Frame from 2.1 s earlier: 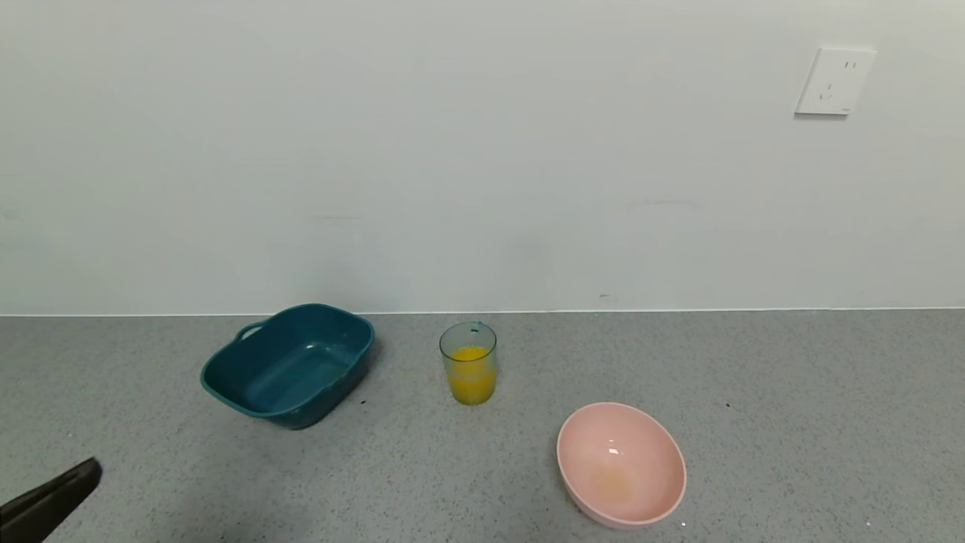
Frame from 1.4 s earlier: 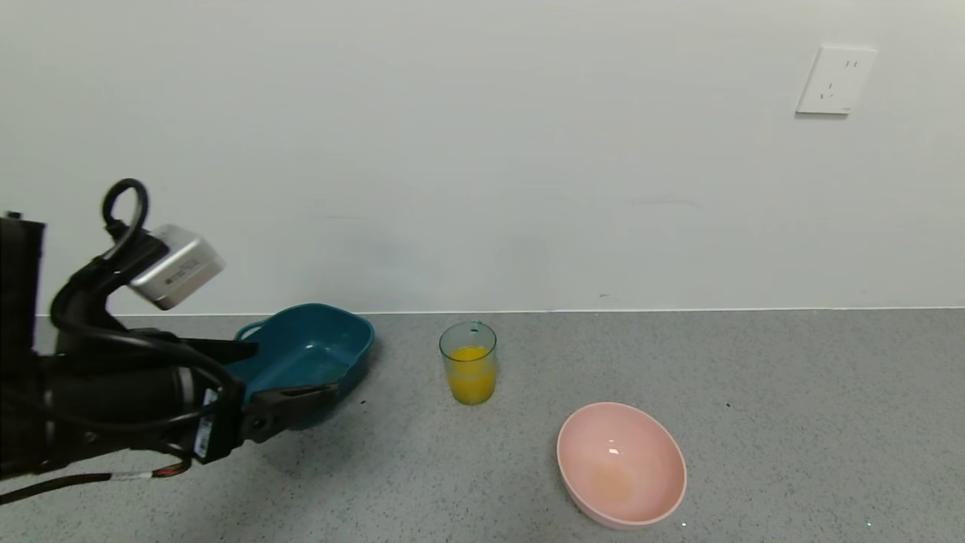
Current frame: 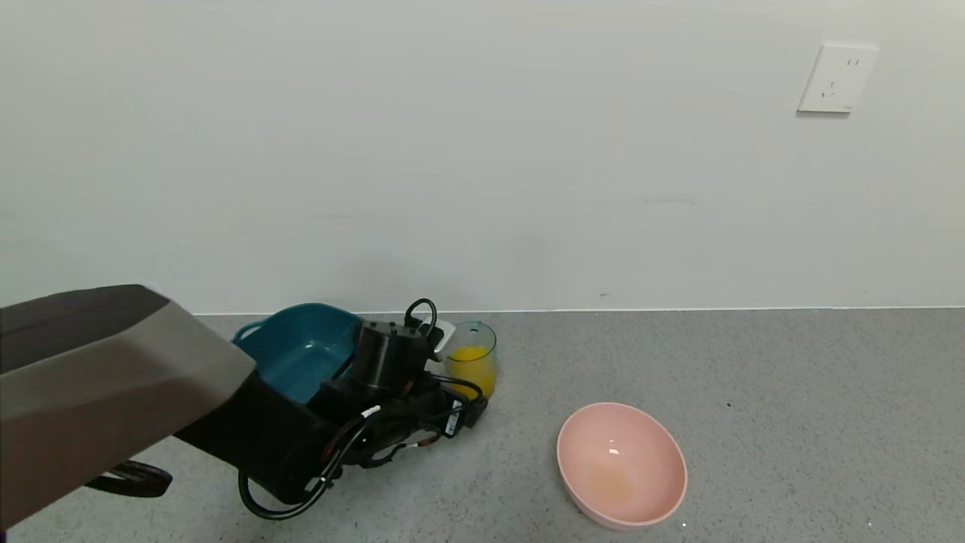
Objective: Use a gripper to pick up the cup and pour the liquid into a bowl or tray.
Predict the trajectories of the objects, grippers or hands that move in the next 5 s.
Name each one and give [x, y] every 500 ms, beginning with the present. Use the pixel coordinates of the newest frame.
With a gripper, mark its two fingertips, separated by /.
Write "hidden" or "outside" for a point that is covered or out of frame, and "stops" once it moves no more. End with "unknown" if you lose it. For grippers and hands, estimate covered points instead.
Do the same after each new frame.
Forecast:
translucent blue cup: [469, 363] [469, 363] [469, 363] [469, 363] [469, 363] [469, 363] [470, 362] [470, 362] [468, 357] [455, 328] [404, 280]
robot's left gripper: [424, 374]/[480, 397] [433, 363]/[489, 381] [440, 366]/[495, 380] [442, 366]/[496, 377] [442, 362]/[497, 373] [446, 359]/[500, 369] [452, 358]/[495, 367] [452, 358]/[492, 366] [451, 355]/[491, 362] [438, 327]/[482, 334] [384, 276]/[435, 282]

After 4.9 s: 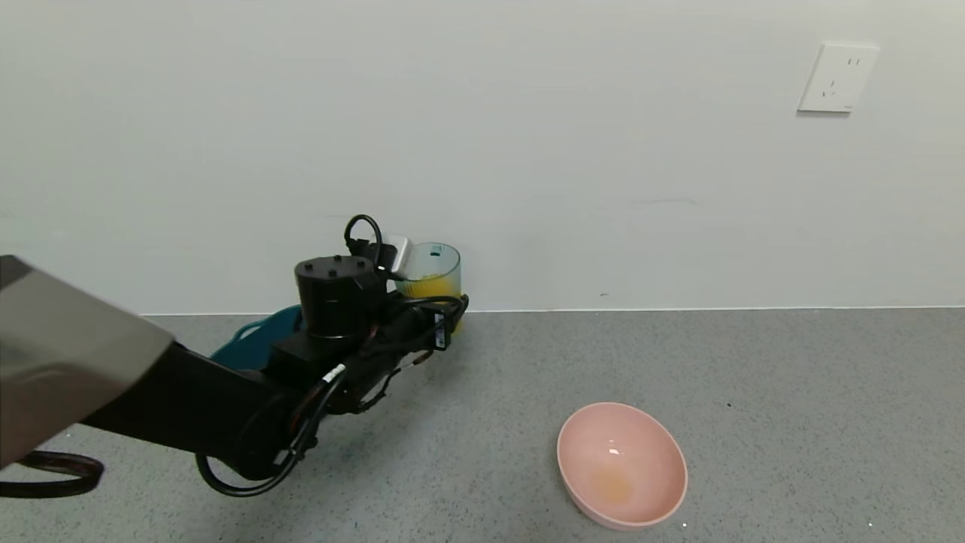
translucent blue cup: [431, 288] [331, 259] [258, 249] [226, 269] [210, 280] [217, 282] stops
robot's left gripper: [405, 287]/[454, 294] [308, 248]/[363, 250] [217, 250]/[275, 247] [180, 274]/[239, 275] [188, 281]/[245, 291] [190, 280]/[246, 299] [191, 284]/[244, 308] [189, 281]/[239, 310] [185, 276]/[230, 311] [187, 272]/[226, 312] [188, 269]/[223, 310]

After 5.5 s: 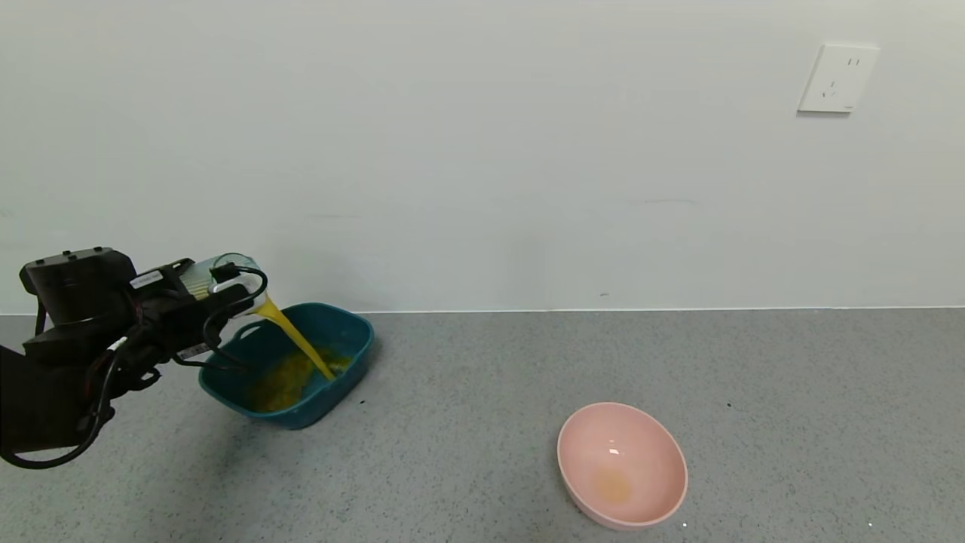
translucent blue cup: [216, 284] [212, 281] [208, 278] [218, 279] [225, 281] [226, 279] [225, 278] [227, 279] [230, 281] [244, 282] [268, 292]
robot's left gripper: [187, 267]/[217, 311] [180, 259]/[205, 305] [181, 255]/[202, 303] [186, 255]/[202, 304] [191, 255]/[204, 303] [191, 252]/[204, 301] [189, 250]/[202, 300] [174, 245]/[201, 294] [174, 270]/[222, 310] [206, 273]/[262, 301] [249, 287]/[302, 301]

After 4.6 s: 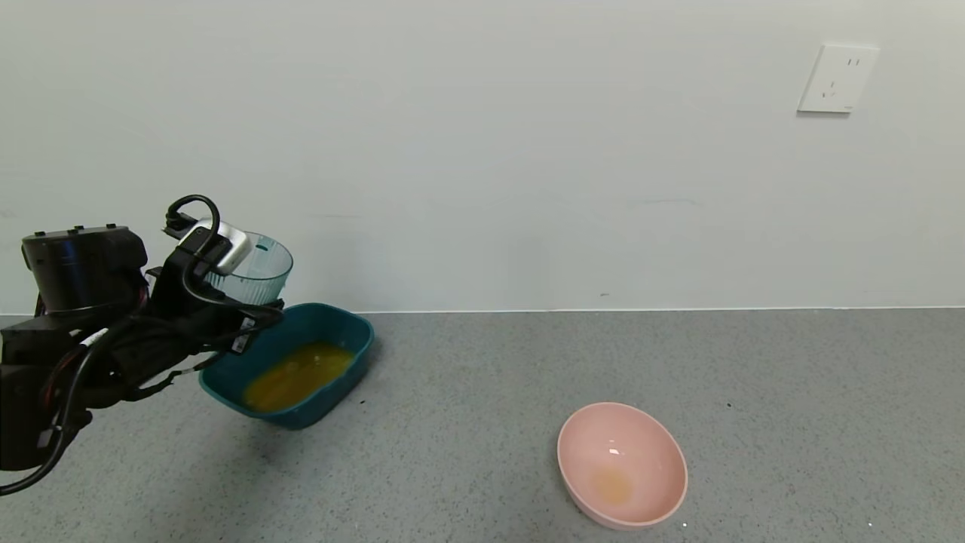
translucent blue cup: [249, 282] [275, 295] [329, 308] [387, 312] [442, 327] [461, 334] [455, 338] [457, 347] stops
robot's left gripper: [214, 275]/[271, 300] [258, 291]/[309, 305] [316, 306]/[363, 314] [371, 314]/[417, 323] [425, 330]/[469, 337] [440, 334]/[483, 336] [436, 340]/[477, 338] [437, 348]/[478, 346] [435, 349]/[478, 347] [432, 351]/[483, 349] [428, 353]/[484, 354]

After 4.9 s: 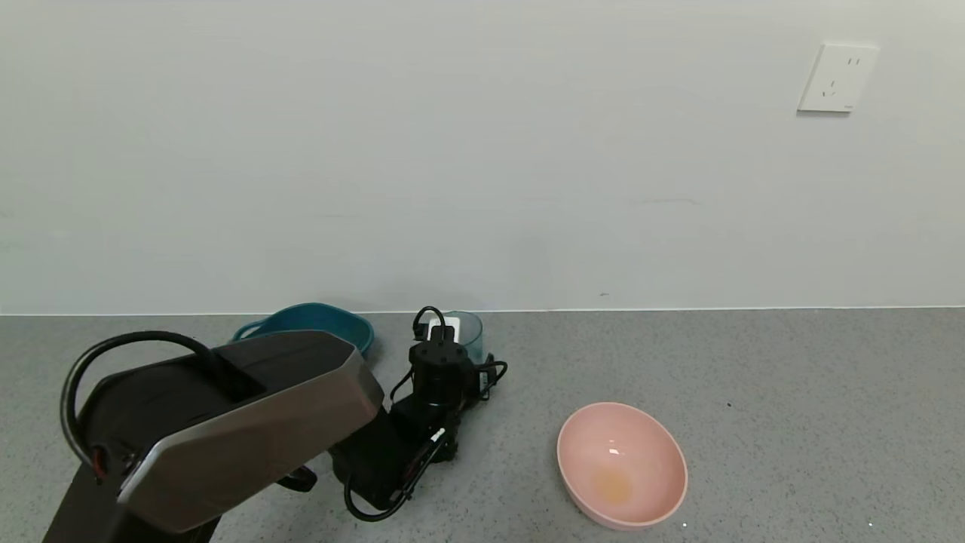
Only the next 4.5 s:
robot's left gripper: [430, 355]/[485, 355] [413, 340]/[477, 345] [354, 301]/[430, 314] [154, 314]/[244, 341] outside/[44, 402] outside outside outside outside outside

